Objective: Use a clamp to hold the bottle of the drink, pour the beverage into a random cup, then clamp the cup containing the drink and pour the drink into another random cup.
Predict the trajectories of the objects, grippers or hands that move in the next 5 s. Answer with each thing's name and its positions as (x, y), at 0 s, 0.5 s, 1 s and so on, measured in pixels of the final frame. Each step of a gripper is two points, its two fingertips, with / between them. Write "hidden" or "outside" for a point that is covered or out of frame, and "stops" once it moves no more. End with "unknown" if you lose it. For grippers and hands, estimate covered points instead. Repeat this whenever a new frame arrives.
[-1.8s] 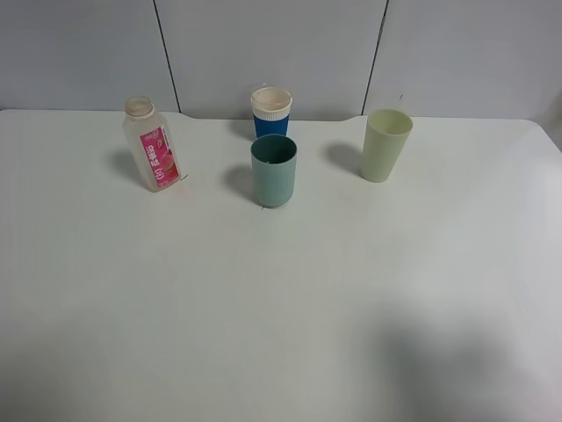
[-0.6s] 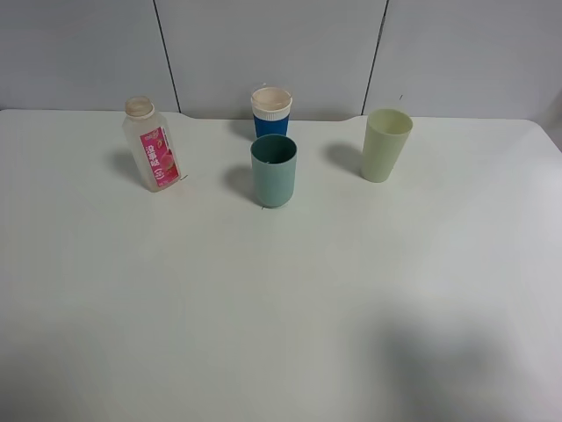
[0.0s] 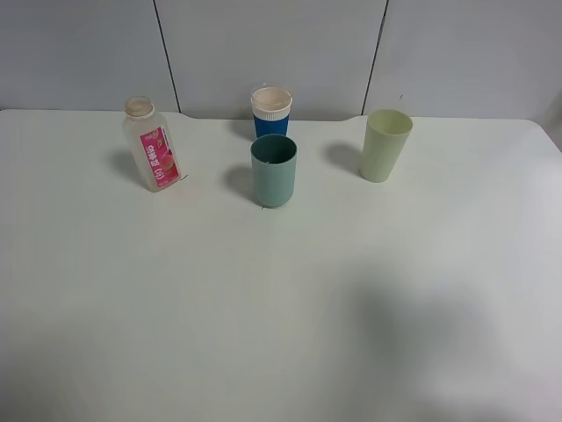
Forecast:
black robot gripper: outside outside (409, 154)/(412, 147) (364, 179)/(367, 172) (328, 198)/(332, 192) (310, 207)/(315, 201) (293, 216)/(298, 211) (278, 215)/(289, 208) (265, 207)/(286, 198) (256, 198)/(285, 184) (252, 187)/(288, 169)

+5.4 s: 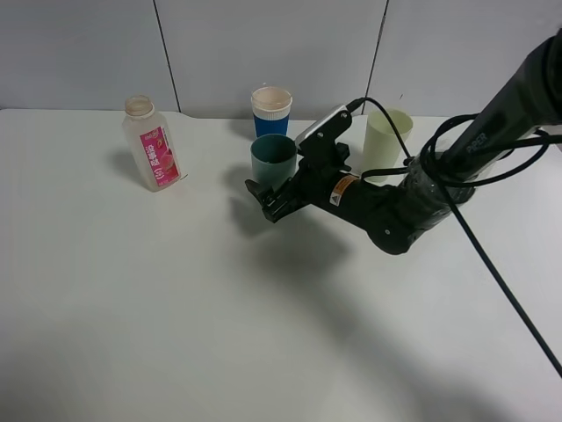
teal cup: (273, 171) (273, 171) (270, 170) (273, 153) (277, 133) (286, 92) (311, 43) (368, 28) (451, 38) (509, 55) (502, 66)
black robot gripper: (246, 181)/(285, 161) (236, 185)/(280, 162) (242, 179)/(279, 161) (243, 162)/(279, 145) (243, 141)/(280, 126) (247, 103)/(285, 89) (270, 41)/(305, 32) (327, 21)/(359, 16) (409, 32)/(436, 26) (465, 59)/(491, 50) (457, 75)/(485, 62)

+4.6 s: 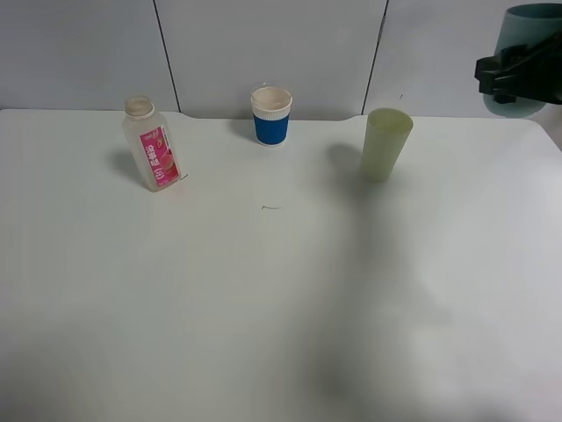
teal cup: (523, 60) (494, 68) (450, 69) (428, 73) (428, 76) (430, 77) (432, 78) (434, 77) (436, 76) (438, 75) (440, 73)
black robot gripper: (478, 68)/(504, 57) (449, 78)/(477, 64) (414, 87)/(436, 69) (397, 102)/(408, 75) (405, 118)/(410, 84) (410, 123)/(414, 88) (416, 127)/(418, 91) (420, 129)/(421, 91) (424, 129)/(424, 91) (428, 129)/(427, 91) (433, 130)/(431, 90)

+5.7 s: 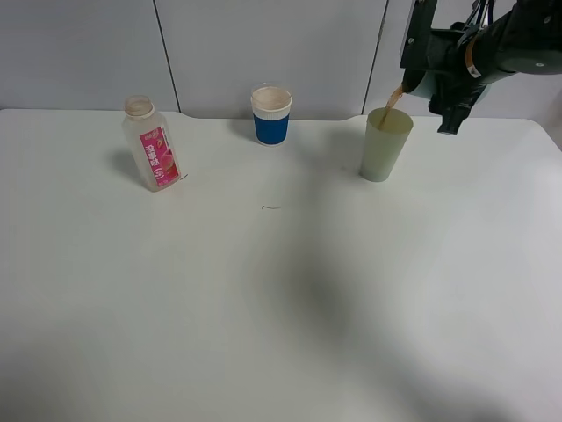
teal cup: (443, 70) (443, 68) (445, 64) (448, 59) (452, 53) (454, 46) (449, 45) (419, 40) (389, 35) (323, 22) (269, 53)
black robot gripper: (441, 131)/(436, 90) (444, 129)/(439, 88) (450, 127)/(443, 86) (459, 123)/(449, 83) (469, 116)/(455, 79) (477, 106)/(459, 76) (474, 104)/(455, 75) (417, 76)/(418, 55) (359, 48)/(380, 35) (284, 23)/(314, 14) (233, 58)/(267, 46)

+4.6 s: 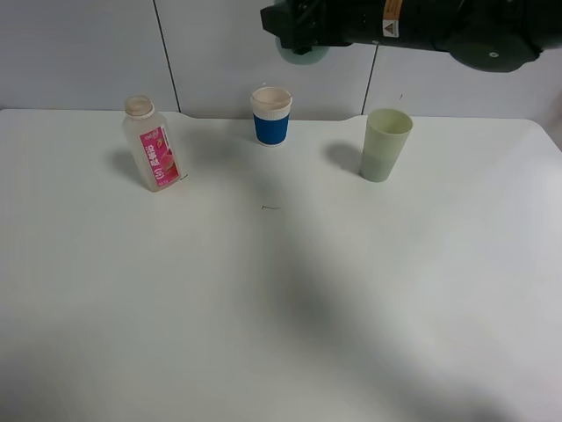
teal cup: (301, 18) (256, 67) (229, 109) (243, 133) (251, 154) (264, 168) (270, 173) stops
black robot gripper: (262, 16)/(293, 8) (222, 75)/(257, 61) (201, 124)/(236, 104) (214, 148)/(249, 128) (222, 166)/(258, 147) (237, 179)/(273, 160) (240, 182)/(278, 164) (243, 179)/(281, 164) (243, 178)/(281, 164) (240, 178)/(281, 161) (236, 155)/(278, 137)

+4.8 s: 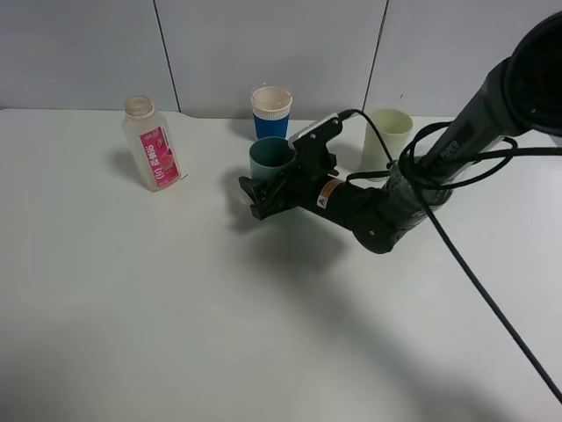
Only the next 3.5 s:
black robot gripper: (239, 178)/(281, 159) (242, 101)/(283, 86) (256, 13)/(296, 4) outside outside outside outside outside

